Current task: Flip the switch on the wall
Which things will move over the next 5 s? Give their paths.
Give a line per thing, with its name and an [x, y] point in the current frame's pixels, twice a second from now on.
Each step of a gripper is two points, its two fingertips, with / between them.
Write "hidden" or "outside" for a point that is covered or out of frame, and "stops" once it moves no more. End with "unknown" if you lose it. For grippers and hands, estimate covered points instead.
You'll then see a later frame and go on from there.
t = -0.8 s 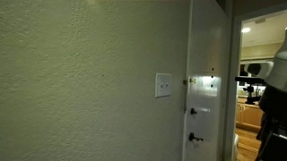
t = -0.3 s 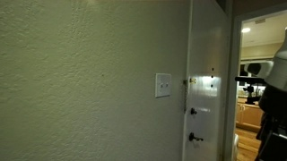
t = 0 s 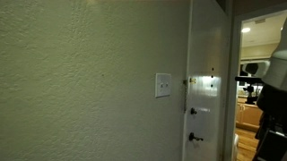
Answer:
gripper: [260, 141]/outside [246, 131]/[241, 149] [224, 123]/[219, 138] [213, 123]/[207, 136] [213, 122]/[206, 135] [202, 107]/[193, 115] [189, 99]/[178, 104] [183, 91]/[175, 93] [176, 85]/[172, 86] [171, 82]/[169, 83] [171, 81]/[168, 81]

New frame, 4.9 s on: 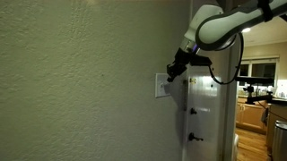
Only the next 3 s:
gripper: [171, 81]/[169, 81] [171, 82]/[169, 82] [169, 83]/[168, 83] [168, 83]/[167, 83] [171, 91]/[170, 91] [179, 102]/[177, 104] [198, 111]/[192, 117]

